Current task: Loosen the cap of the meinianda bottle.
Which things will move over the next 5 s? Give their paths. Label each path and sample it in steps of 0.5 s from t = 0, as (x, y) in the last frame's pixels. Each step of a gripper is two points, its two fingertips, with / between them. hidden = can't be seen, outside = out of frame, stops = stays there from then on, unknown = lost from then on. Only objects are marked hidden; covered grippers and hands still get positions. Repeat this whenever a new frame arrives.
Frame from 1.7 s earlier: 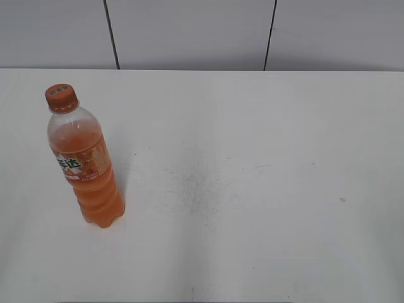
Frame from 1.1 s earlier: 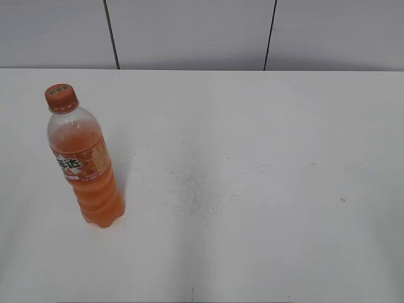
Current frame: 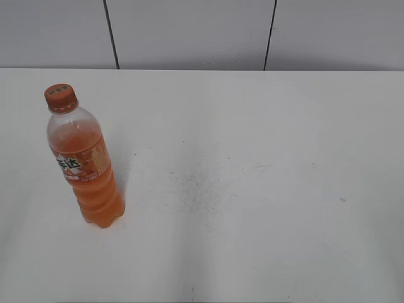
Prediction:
robot's left gripper: outside outside outside outside outside outside (30, 149)/(38, 170) (48, 164)/(53, 189) (67, 169)/(74, 194) (77, 159)/(83, 186) (82, 158)/(88, 184)

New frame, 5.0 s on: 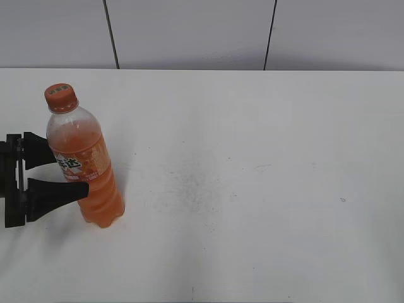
orange soda bottle: (86, 162) (89, 158) (91, 154) (104, 147) (142, 143) (164, 148) (169, 149) stops
orange bottle cap: (61, 97) (63, 93) (65, 90) (80, 84) (129, 82) (160, 87) (166, 88) (167, 88) (166, 86) stops
robot's left gripper: (82, 158)/(88, 184) (95, 164)/(100, 191) (95, 165)/(100, 184) (113, 152)/(120, 172) (156, 138)/(163, 160) (168, 154)/(176, 174) (174, 152)/(181, 172) stops
robot's right gripper: outside outside outside outside outside outside outside outside outside (267, 55)/(290, 45) (155, 57)/(178, 46)

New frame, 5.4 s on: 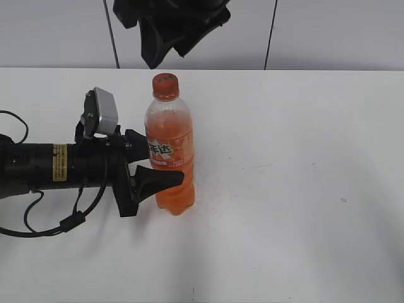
robot's right gripper: (153, 62)/(177, 52) (154, 82)/(178, 72) (157, 85)/(174, 78) (159, 90)/(168, 77) (164, 89)/(158, 74) (155, 81)/(172, 57) (149, 75)/(181, 69) (150, 89)/(179, 83) (163, 93)/(167, 78) (166, 95)/(160, 76) (149, 64)/(181, 50)

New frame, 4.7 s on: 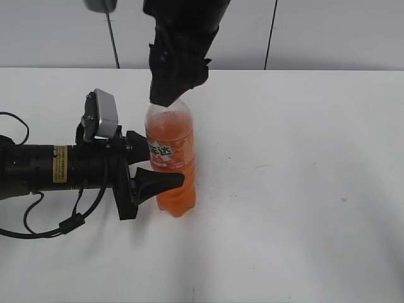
robot's right gripper: (161, 98)/(162, 64) (150, 64)/(183, 58) (153, 83)/(180, 77) (157, 88)/(175, 81) (168, 94)/(161, 77) (159, 92)/(162, 57) (151, 75)/(186, 66) (160, 81)/(182, 74) (160, 85)/(167, 76) (164, 83)/(164, 71) (154, 73)/(183, 59)

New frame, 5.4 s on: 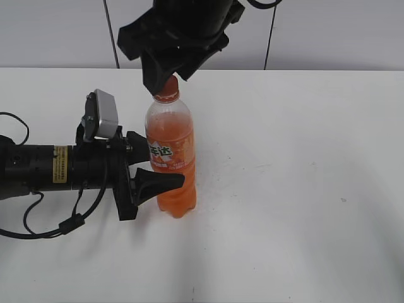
robot's right gripper: (154, 88)/(179, 76) (161, 90)/(169, 77) (160, 87)/(157, 77) (154, 72)/(178, 55) (153, 81)/(183, 69) (156, 86)/(177, 79) (154, 91)/(167, 79) (163, 95)/(159, 77) (163, 95)/(158, 66) (150, 60)/(185, 49) (150, 85)/(182, 75)

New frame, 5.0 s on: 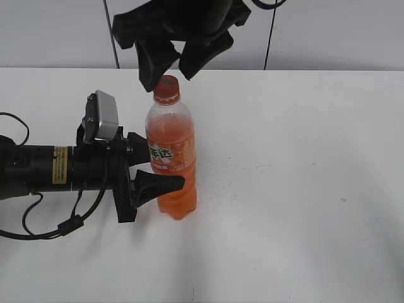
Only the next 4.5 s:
orange bottle cap: (167, 88) (167, 89) (167, 89) (166, 88) (164, 86) (216, 64) (314, 36) (336, 141) (321, 163) (315, 171)
robot's right gripper: (150, 85)/(182, 75) (158, 102)/(181, 94) (157, 93)/(179, 86) (160, 95)/(174, 84) (171, 96)/(165, 78) (175, 48)/(180, 30) (314, 41)/(331, 36) (323, 146)/(339, 146) (311, 170)/(325, 169) (303, 175)/(332, 173)

